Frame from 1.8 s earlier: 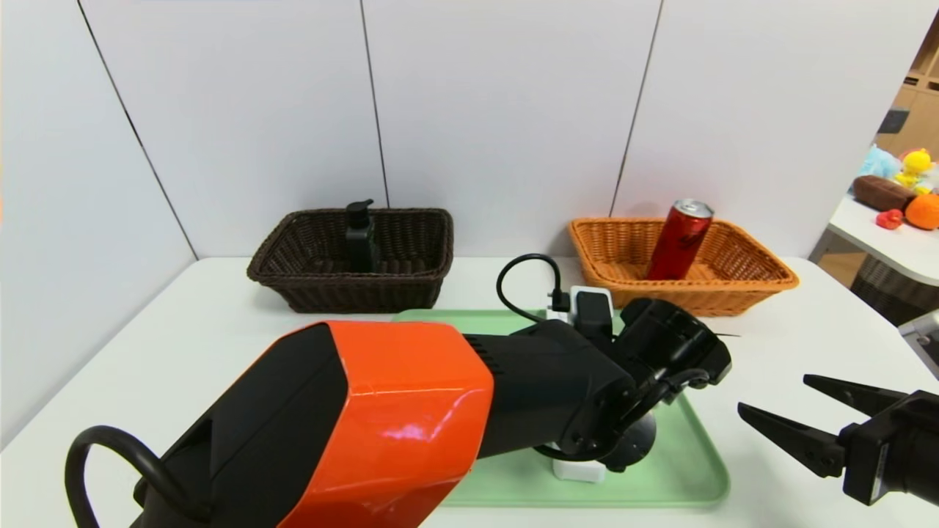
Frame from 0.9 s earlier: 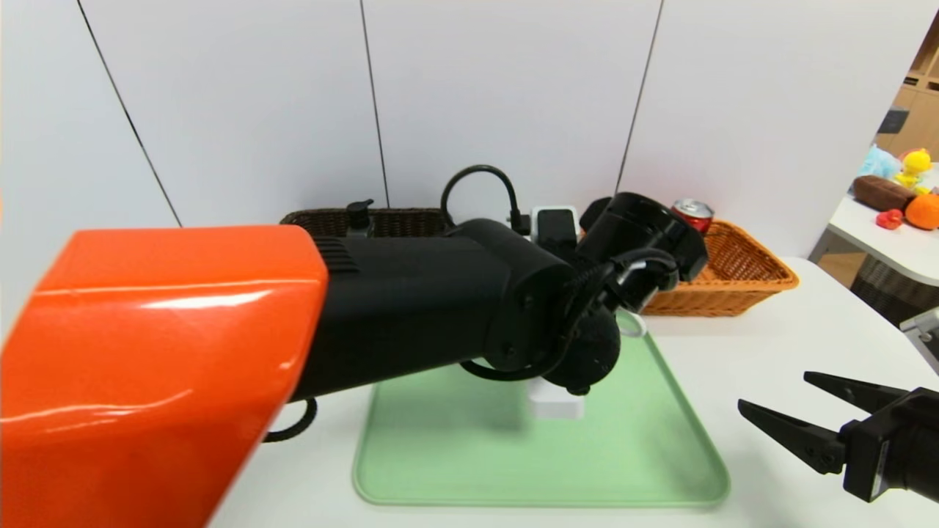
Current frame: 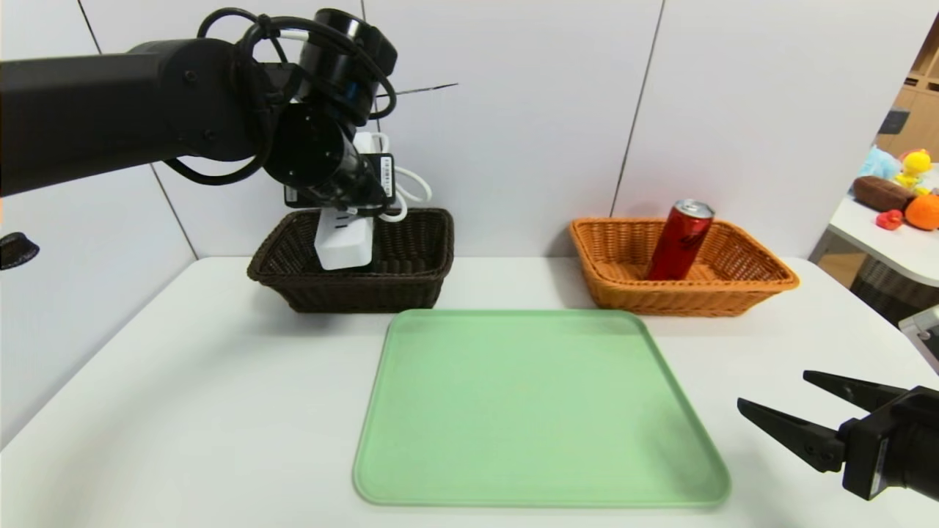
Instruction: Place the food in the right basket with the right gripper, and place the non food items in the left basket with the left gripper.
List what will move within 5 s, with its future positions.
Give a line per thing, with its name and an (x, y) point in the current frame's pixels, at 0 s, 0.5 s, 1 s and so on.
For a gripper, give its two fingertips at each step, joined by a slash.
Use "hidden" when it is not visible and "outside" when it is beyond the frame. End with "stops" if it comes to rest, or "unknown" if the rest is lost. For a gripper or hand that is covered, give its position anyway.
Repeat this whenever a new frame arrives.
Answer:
white power strip: (357, 202) (326, 193) (336, 189) (347, 193) (354, 210) (353, 221) (357, 221) (359, 220) (358, 220) (357, 227) (359, 230)
robot's left gripper: (335, 191)/(377, 190) (309, 180)/(347, 188) (329, 177)/(360, 193) (346, 178)/(367, 200) (352, 198)/(362, 226) (357, 210)/(363, 239) (360, 207)/(367, 235) (361, 212)/(367, 240) (360, 213)/(367, 241) (359, 220)/(366, 248) (360, 226)/(366, 254)
robot's right gripper: (744, 413)/(806, 385) (744, 413)/(806, 385) (745, 412)/(808, 385) (745, 413)/(807, 385) (745, 421)/(807, 394) stops

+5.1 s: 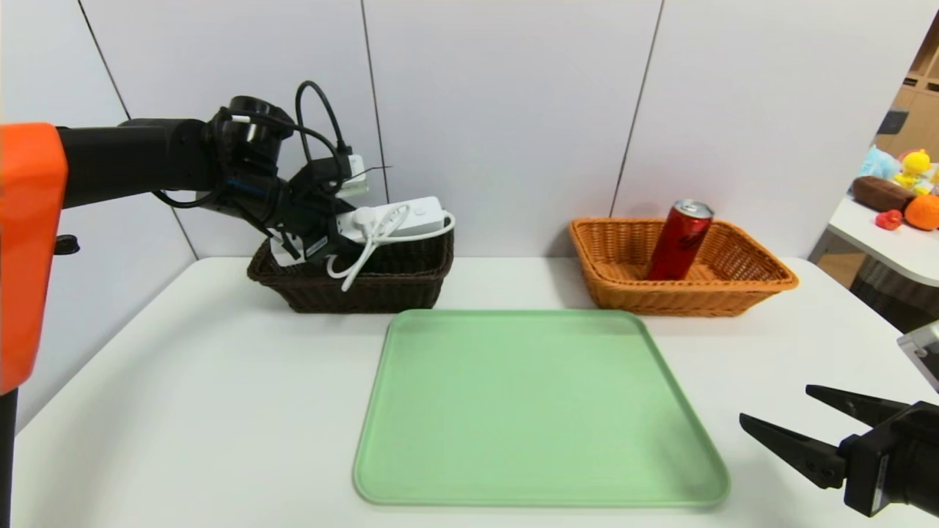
white power strip: (359, 230) (355, 228) (345, 207) (340, 205) (351, 226) (365, 240) (364, 236) (355, 237) stops
robot's left gripper: (361, 227)/(367, 255) (360, 226)/(366, 254) (346, 199)/(355, 227) (339, 196)/(348, 224) (355, 217)/(362, 245) (369, 233)/(376, 259) (366, 228)/(374, 253) (359, 228)/(365, 254) stops

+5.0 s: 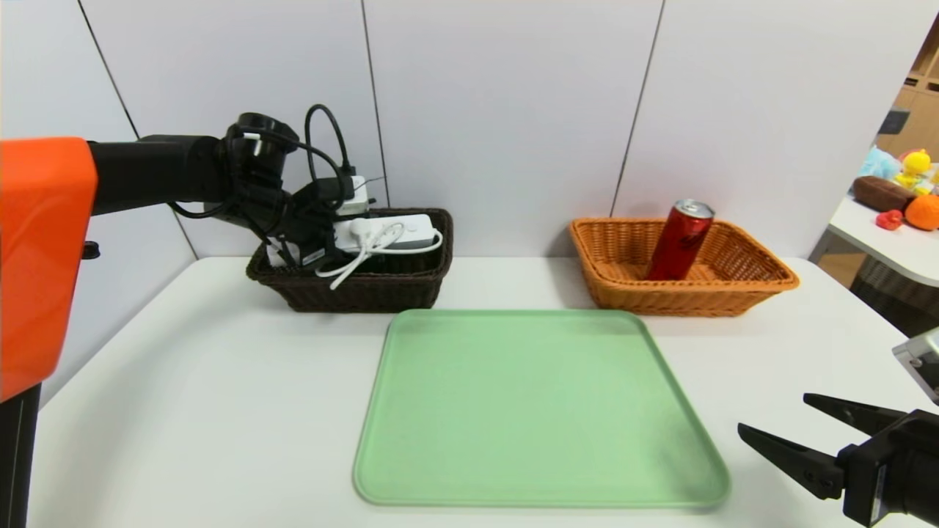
white power strip: (354, 241) (351, 263) (353, 261) stops
robot's left gripper: (357, 230)/(361, 261) (356, 217)/(364, 261) (354, 184)/(371, 233) (340, 143)/(369, 192) (325, 135)/(357, 184) (282, 114)/(333, 147) (176, 189)/(256, 199) (88, 267)/(190, 266) outside/(111, 342) outside/(34, 440) outside
robot's right gripper: (744, 438)/(805, 408) (744, 438)/(805, 408) (744, 438)/(805, 407) (747, 436)/(808, 406) (752, 438)/(814, 407) (755, 434)/(817, 403) (758, 423)/(820, 391) (776, 406)/(840, 371) (859, 454)/(935, 404) outside outside

